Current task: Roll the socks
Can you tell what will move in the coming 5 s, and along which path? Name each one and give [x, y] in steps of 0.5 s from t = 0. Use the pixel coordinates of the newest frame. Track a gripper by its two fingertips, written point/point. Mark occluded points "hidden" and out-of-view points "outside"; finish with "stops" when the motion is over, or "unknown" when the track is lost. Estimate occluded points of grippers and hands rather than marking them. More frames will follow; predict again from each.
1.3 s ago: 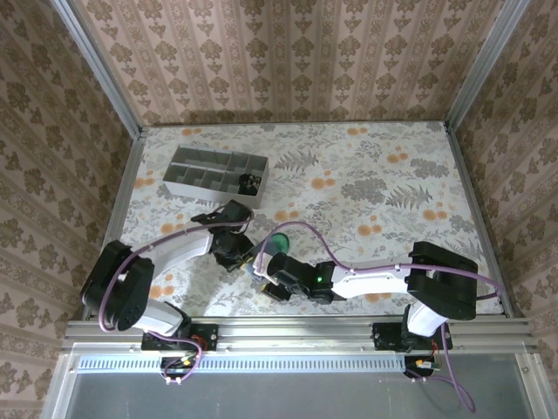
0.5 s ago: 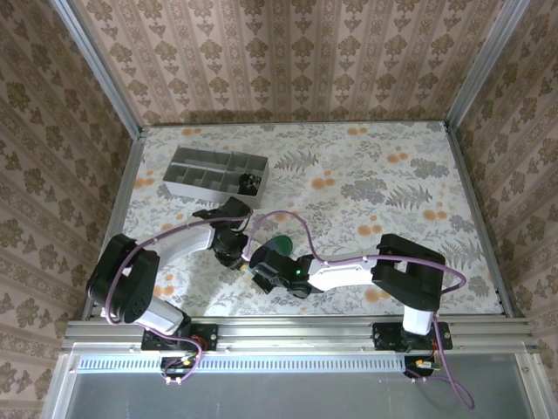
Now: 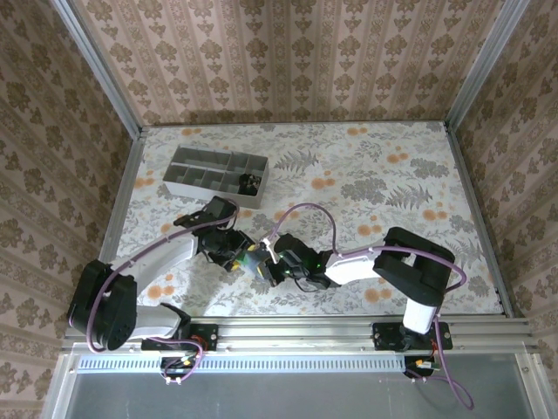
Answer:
blue and green socks: [264, 258] [267, 257] [269, 257] [271, 256] [276, 255] [277, 255] [277, 255] [273, 254] [273, 253] [277, 253] [281, 252]
robot's left gripper: [239, 263]/[250, 250] [241, 262]/[252, 252] [249, 264]/[259, 255] [257, 262]/[263, 258] [260, 260]/[263, 258] [261, 260]/[264, 259] [260, 260]/[265, 257] [246, 250]/[258, 238] [252, 255]/[262, 245] [259, 256]/[269, 247] [269, 255]/[269, 254]
robot's right gripper: [264, 268]/[265, 268] [268, 267]/[269, 267] [271, 266]/[271, 266] [272, 266]/[273, 266] [277, 292]/[287, 280] [269, 273]/[280, 259] [271, 264]/[271, 263] [273, 266]/[275, 265] [275, 266]/[276, 265] [277, 264]/[279, 263] [279, 262]/[283, 261]

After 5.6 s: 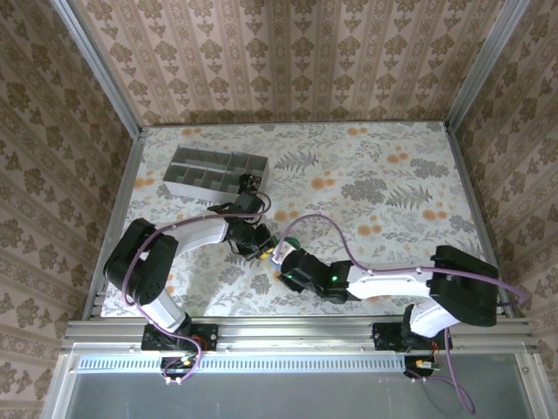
blue and green socks: [282, 252] [281, 252] [279, 251] [279, 251] [280, 251] [277, 256] [274, 261] [272, 264] [268, 263] [266, 260] [268, 254]
robot's left gripper: [269, 254]/[271, 253] [269, 254]/[270, 252] [256, 252]/[266, 242] [255, 250]/[265, 239] [264, 251]/[273, 242] [272, 250]/[279, 244] [262, 258]/[264, 256] [255, 263]/[258, 262] [259, 261]/[262, 259] [252, 256]/[262, 246] [256, 250]/[264, 239]
robot's right gripper: [283, 271]/[294, 258] [276, 259]/[279, 254] [278, 260]/[279, 259] [279, 258]/[280, 257] [281, 256]/[282, 256] [285, 255]/[286, 255] [279, 277]/[289, 268] [266, 283]/[276, 267] [265, 269]/[273, 260] [269, 262]/[271, 261] [276, 259]/[277, 258]

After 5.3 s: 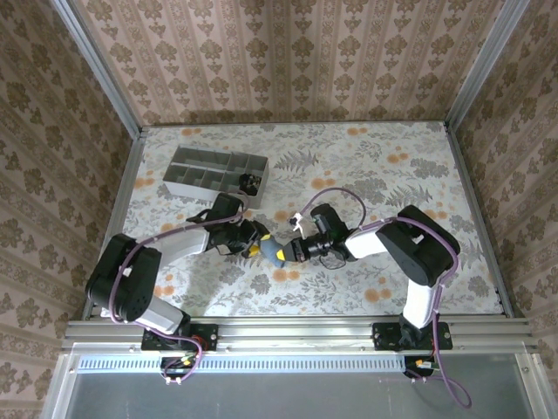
blue and green socks: [272, 251] [278, 252] [273, 265] [266, 265] [263, 261] [267, 257] [263, 245] [247, 217] [231, 189] [228, 179] [229, 182]
robot's left gripper: [259, 248]/[267, 238] [270, 247]/[274, 242] [263, 257]/[265, 255] [258, 261]/[261, 258] [252, 257]/[258, 251] [256, 255]/[265, 243] [265, 250]/[266, 249] [221, 172]/[223, 169] [214, 171]/[217, 168] [221, 173]/[225, 171] [222, 169]/[226, 168]
robot's right gripper: [283, 257]/[284, 257] [287, 257]/[288, 257] [287, 276]/[297, 265] [262, 277]/[272, 260] [265, 261]/[266, 259] [268, 255]/[271, 253] [271, 257]/[278, 253] [299, 190]/[316, 179] [297, 174]/[316, 163] [301, 183]/[319, 172] [305, 188]/[323, 176]

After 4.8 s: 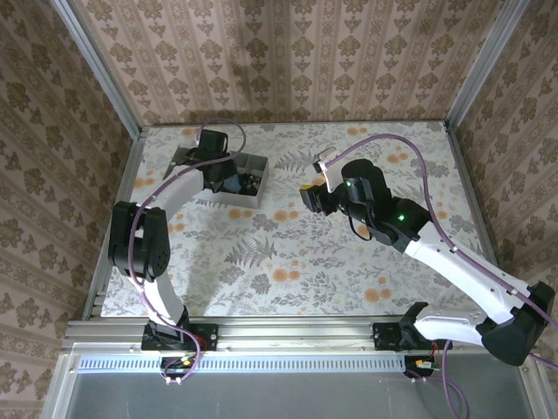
robot's left gripper: [224, 169]/[228, 168] [222, 167]/[226, 166] [228, 177]/[232, 177] [223, 179]/[237, 178] [212, 156]/[222, 153] [193, 180]/[220, 166] [155, 235]/[184, 217] [145, 235]/[176, 222] [141, 226]/[172, 213] [140, 229]/[170, 215] [152, 216]/[182, 207]
robot's right gripper: [304, 187]/[322, 175] [308, 190]/[327, 178] [310, 192]/[329, 181] [308, 195]/[328, 184] [308, 195]/[328, 184] [322, 194]/[356, 180] [371, 226]/[405, 224] [366, 217]/[398, 212] [359, 204]/[390, 196] [370, 198]/[400, 196] [370, 195]/[400, 193]

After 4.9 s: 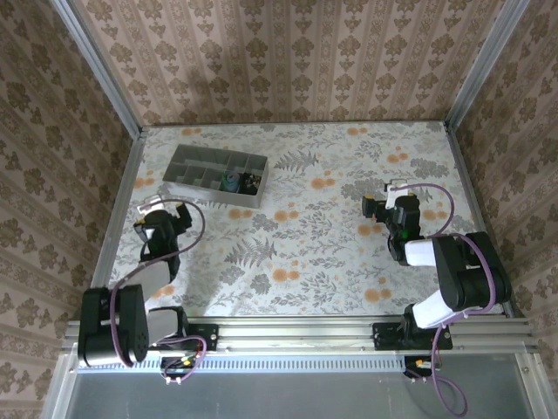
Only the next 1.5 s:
robot's left gripper: [147, 219]/[176, 207] [155, 210]/[186, 203] [157, 202]/[187, 196] [162, 199]/[192, 196]

